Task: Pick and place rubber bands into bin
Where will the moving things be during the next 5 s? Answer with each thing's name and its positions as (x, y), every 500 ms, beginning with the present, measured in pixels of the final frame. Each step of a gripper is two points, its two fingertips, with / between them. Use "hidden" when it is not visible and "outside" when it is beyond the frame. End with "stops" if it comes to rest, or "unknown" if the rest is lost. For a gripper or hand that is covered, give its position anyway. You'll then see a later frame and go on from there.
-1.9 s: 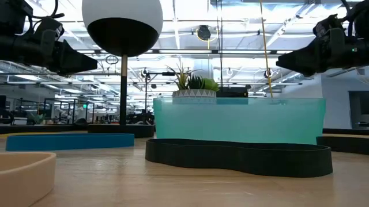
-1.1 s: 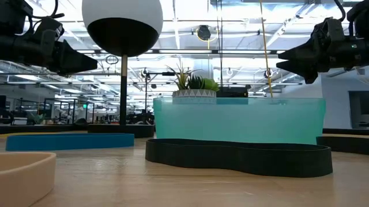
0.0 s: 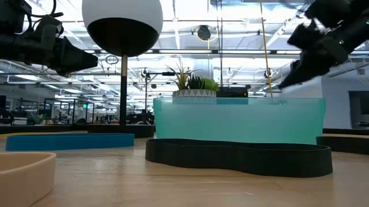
tan rubber band: (338, 137) (338, 137) (337, 136) (336, 136) (336, 135) (295, 95) (255, 56) (222, 35) (217, 85) (211, 113) (215, 120)
robot's right gripper: (285, 83)/(281, 85) (305, 115)/(301, 114) (312, 131)/(308, 129) (311, 131)/(311, 131) (300, 121)/(300, 121) (274, 85)/(274, 85) outside (219, 11)/(219, 11) (212, 66)/(212, 66) (218, 101)/(218, 101) (229, 114)/(229, 114)

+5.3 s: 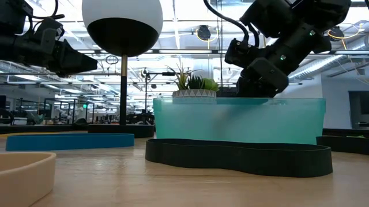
tan rubber band: (218, 125) (209, 131) (200, 136) stops
black rubber band: (349, 145) (349, 145) (349, 145) (349, 145) (349, 145) (349, 145) (349, 145) (347, 144) (344, 145) (342, 145) (341, 145)
robot's right gripper: (230, 115)/(230, 114) (237, 108)/(236, 108) (288, 74)/(280, 80) (312, 73)/(305, 80) (328, 78)/(321, 84) (351, 97)/(339, 105) (367, 136)/(355, 138) outside/(360, 141) outside/(360, 147) outside/(363, 152) outside

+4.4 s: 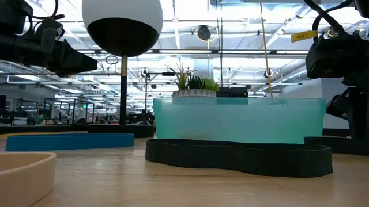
black rubber band: (342, 145) (341, 145) (339, 144) (313, 104) (279, 68) (237, 84) (228, 112) (227, 118) (225, 121) (214, 127) (212, 128)
robot's right gripper: outside/(362, 152) outside outside (348, 105)/(348, 105) outside (227, 50)/(227, 50) (238, 107)/(238, 107) (240, 111)/(240, 111) (240, 111)/(240, 111) (254, 93)/(250, 96) (331, 85)/(320, 89)

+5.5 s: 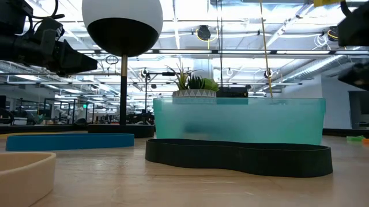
blue rubber band: hidden hidden hidden hidden hidden hidden (327, 51) (283, 37) (272, 74) (261, 111) (256, 128)
robot's right gripper: outside outside outside outside outside outside (329, 11)/(329, 11) (252, 37)/(252, 37) (243, 67)/(243, 67) (249, 107)/(249, 107) (249, 105)/(248, 105)

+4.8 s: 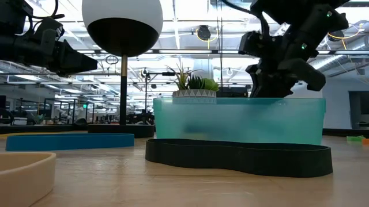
tan rubber band: (200, 136) (200, 136) (200, 136) (218, 137) (224, 137) (226, 137) (227, 137) (214, 136) (212, 136) stops
black rubber band: (212, 128) (212, 128) (212, 128) (229, 129) (235, 129) (236, 129) (238, 129) (224, 129) (221, 129) stops
blue rubber band: (257, 126) (254, 131) (254, 132) (272, 133) (278, 133) (280, 133) (281, 133) (265, 133) (259, 133) stops
translucent teal bin: (239, 121) (239, 121) (239, 121) (264, 122) (271, 122) (273, 122) (274, 122) (257, 122) (251, 122) stops
robot's right gripper: (250, 109)/(250, 109) (249, 106)/(249, 105) (253, 107)/(250, 105) (312, 100)/(308, 101) (333, 82)/(328, 85) outside outside (353, 109)/(345, 111) outside/(367, 110) outside/(368, 113) outside

